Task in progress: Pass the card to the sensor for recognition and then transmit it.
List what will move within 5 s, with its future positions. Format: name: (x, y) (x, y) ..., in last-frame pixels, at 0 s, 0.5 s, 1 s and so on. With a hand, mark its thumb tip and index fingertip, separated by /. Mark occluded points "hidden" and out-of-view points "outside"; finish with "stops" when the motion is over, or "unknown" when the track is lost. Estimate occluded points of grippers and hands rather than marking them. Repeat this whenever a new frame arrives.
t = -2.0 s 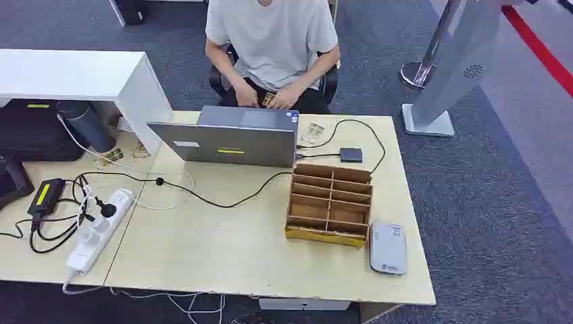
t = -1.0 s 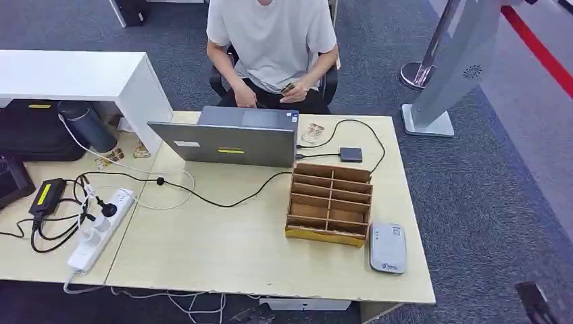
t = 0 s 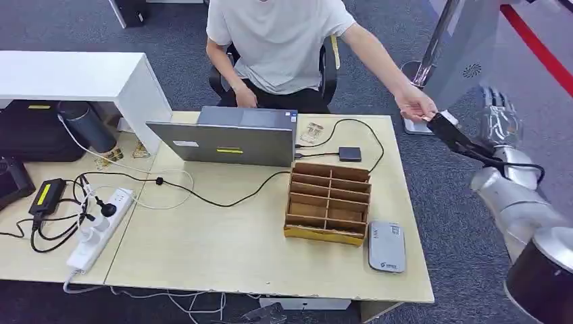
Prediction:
gold patterned card: (428, 116) hidden (414, 100) (418, 92) (428, 102) (433, 205) (452, 210) (449, 212) (450, 177) (450, 151) (451, 163)
wooden compartment organizer: (328, 204) (329, 203) (329, 203) (329, 203) (329, 203) (186, 218) (146, 230) stops
black smartphone: hidden hidden hidden hidden hidden (264, 99) (261, 98) (275, 90) stops
human hand on the left: (257, 102)/(253, 108) (258, 102)/(254, 108) (258, 102)/(254, 108) (259, 102)/(254, 108) (262, 101)/(253, 107) (269, 90)/(254, 101) (263, 87)/(251, 98) (268, 80)/(264, 91) (260, 94)/(258, 105) (255, 105)/(253, 116) (257, 105)/(256, 117)
human hand on the right: (433, 111)/(425, 119) (410, 106)/(399, 112) (409, 98)/(400, 105) (391, 89)/(385, 98) (307, 99)/(303, 107) (294, 104)/(290, 112) (289, 102)/(286, 109) (288, 84)/(285, 98) (288, 90)/(276, 96) (287, 95)/(270, 94) (287, 95)/(270, 93)
right robot hand: (475, 131)/(486, 87) (415, 104)/(426, 63) (417, 101)/(424, 73) (422, 98)/(427, 84) (431, 107)/(437, 92) (429, 209)/(432, 198) (451, 213)/(461, 206) (449, 214)/(458, 207) (449, 180)/(458, 171) (450, 155)/(459, 146) (451, 167)/(460, 159)

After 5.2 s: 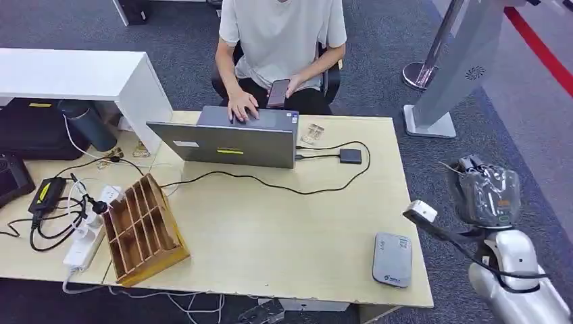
gold patterned card: (451, 168) (459, 204) (442, 224) (418, 239) (406, 248) (401, 252) (399, 240) (404, 194) (384, 146) (356, 130) (328, 113)
wooden compartment organizer: (146, 230) (146, 230) (155, 233) (194, 235) (248, 234) (281, 235) (294, 235) stops
black smartphone: (278, 94) (276, 96) (275, 101) (274, 99) (274, 95) (277, 96) (280, 96) hidden hidden hidden (366, 119)
gold patterned card: hidden hidden hidden hidden (217, 255) (253, 261) (267, 264) stops
human hand on the left: (258, 106)/(257, 117) (214, 129)/(211, 139) (151, 176)/(140, 188) (174, 202)/(160, 223) (218, 222)/(208, 248) (255, 250)/(249, 267) (283, 250)/(286, 261) (311, 174)/(332, 180) (345, 127)/(361, 131) (348, 125)/(353, 130) (321, 108)/(325, 115)
human hand on the right: (287, 95)/(270, 93) (285, 98)/(268, 96) (282, 105)/(267, 99) (282, 104)/(266, 95) (282, 102)/(267, 89) (285, 103)/(269, 91) (288, 104)/(272, 92) (292, 105)/(282, 100) outside outside (361, 113)/(377, 119)
right robot hand: (451, 172)/(461, 164) (460, 207)/(469, 200) (442, 227)/(451, 219) (416, 242)/(422, 233) (404, 252)/(408, 243) (400, 255)/(404, 246) (398, 243)/(402, 234) (403, 197)/(411, 188) (381, 150)/(389, 139) (355, 135)/(361, 123) (345, 144)/(350, 118)

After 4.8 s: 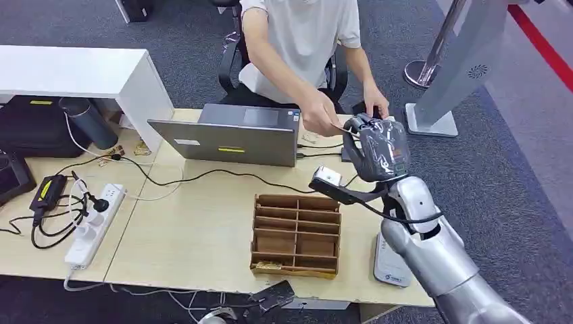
gold patterned card: (346, 131) (303, 86) (238, 85) (243, 83) (247, 81) (302, 126) (350, 195) hidden hidden hidden hidden
wooden compartment organizer: (295, 235) (295, 235) (295, 235) (301, 226) (308, 217) (319, 207) stops
gold patterned card: (267, 265) (267, 265) (267, 265) (272, 252) (277, 239) hidden hidden hidden hidden hidden hidden
human hand on the left: (337, 124)/(341, 131) (298, 83)/(300, 90) (235, 83)/(239, 89) (241, 82)/(244, 88) (247, 80)/(249, 86) (294, 120)/(298, 126) (341, 200)/(348, 204) (336, 229)/(342, 235) (324, 195)/(329, 203) (254, 97)/(254, 103) (241, 100)/(237, 109)
human hand on the right: (370, 115)/(384, 119) (347, 110)/(365, 119) (311, 125)/(316, 135) (317, 148)/(323, 157) (323, 170)/(330, 178) (333, 151)/(341, 156) (337, 124)/(343, 123) (338, 122)/(345, 121) (331, 122)/(339, 123) (308, 126)/(319, 133) (310, 127)/(320, 133)
right robot hand: (346, 135)/(352, 123) (344, 158)/(348, 110) (349, 173)/(361, 114) (368, 203)/(388, 147) (387, 234)/(415, 181) (391, 243)/(421, 191) (389, 247)/(417, 195) (383, 253)/(408, 200) (368, 265)/(387, 210) (347, 280)/(359, 224) (342, 274)/(349, 223)

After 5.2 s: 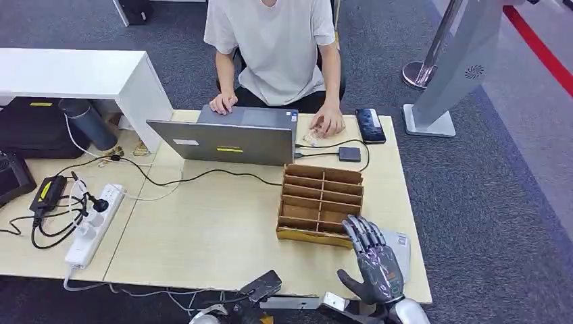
right robot hand: (339, 271)/(345, 222) (338, 257)/(344, 209) (335, 243)/(344, 194) (335, 241)/(346, 191) (339, 242)/(345, 193) (344, 243)/(344, 195) (342, 245)/(342, 198) (340, 247)/(340, 201) (337, 251)/(336, 204) (334, 254)/(332, 207) (335, 251)/(334, 208)

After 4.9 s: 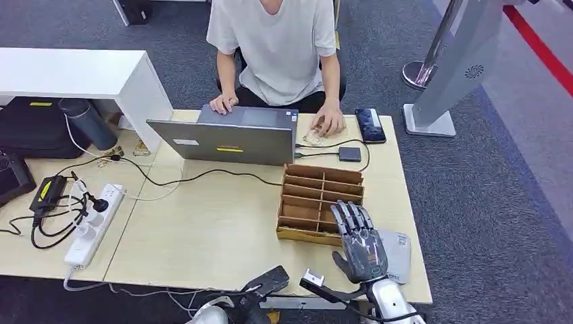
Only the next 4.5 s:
gold patterned card: hidden hidden hidden hidden (338, 180) (346, 160) (358, 127) (371, 93) (349, 107) (319, 131)
wooden compartment organizer: (321, 206) (323, 210) (324, 210) (325, 202) (325, 195) stops
human hand on the right: (312, 127)/(320, 134) (312, 127)/(320, 134) (312, 127)/(320, 134) (314, 125)/(321, 133) (316, 124)/(322, 132) (328, 116)/(332, 126) (346, 105)/(348, 116) (363, 93)/(364, 106) (345, 109)/(349, 118) (317, 131)/(327, 136)
right robot hand: (335, 253)/(333, 206) (336, 243)/(337, 218) (337, 229)/(340, 217) (338, 210)/(341, 197) (340, 191)/(342, 177) (348, 164)/(351, 149) (361, 132)/(364, 115) (374, 100)/(378, 82) (388, 98)/(398, 68) (403, 104)/(419, 59)

